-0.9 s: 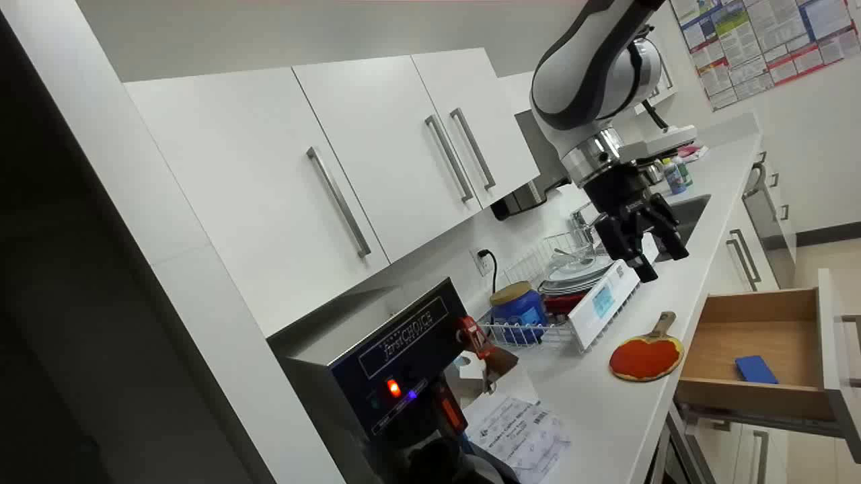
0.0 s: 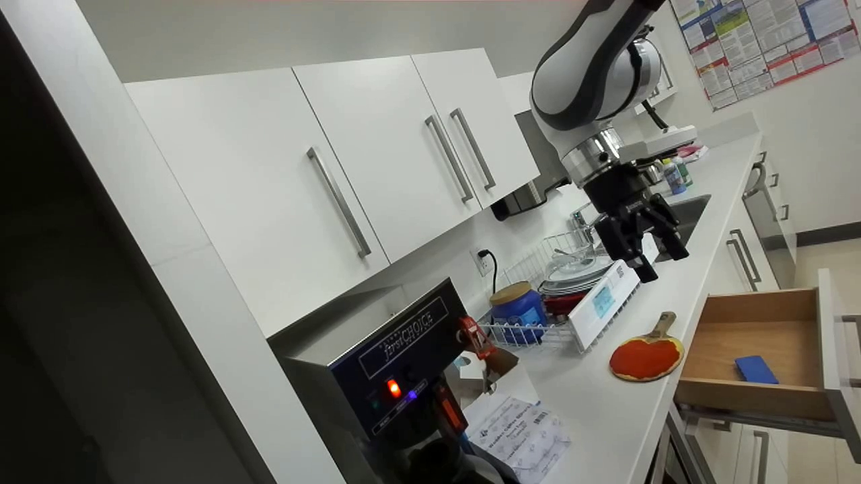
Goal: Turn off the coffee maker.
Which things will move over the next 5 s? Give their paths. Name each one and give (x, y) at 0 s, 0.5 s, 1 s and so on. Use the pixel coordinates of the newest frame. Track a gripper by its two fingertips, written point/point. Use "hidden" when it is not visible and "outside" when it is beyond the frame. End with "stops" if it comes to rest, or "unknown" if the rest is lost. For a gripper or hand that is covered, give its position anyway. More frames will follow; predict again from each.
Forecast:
gripper: (679, 260)/(651, 281) (679, 260)/(651, 281) (679, 260)/(651, 281) (679, 260)/(651, 281) (674, 268)/(649, 291) (676, 296)/(657, 331) (679, 301)/(661, 337) (678, 302)/(661, 338) (621, 329)/(601, 371) (557, 349)/(527, 392) (505, 365)/(493, 381)

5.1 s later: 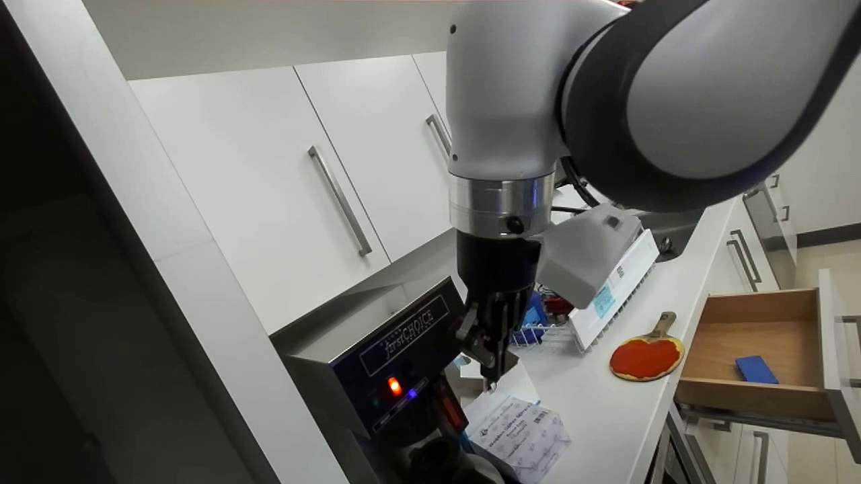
gripper: (495, 368)/(488, 377) (468, 374)/(468, 375) (428, 390)/(428, 391) (418, 399)/(418, 399) (417, 392)/(416, 392) (412, 390)/(411, 390) (409, 387)/(409, 387) (405, 392)/(404, 392) (404, 394)/(404, 395) (403, 398)/(402, 398) (416, 423)/(416, 424)

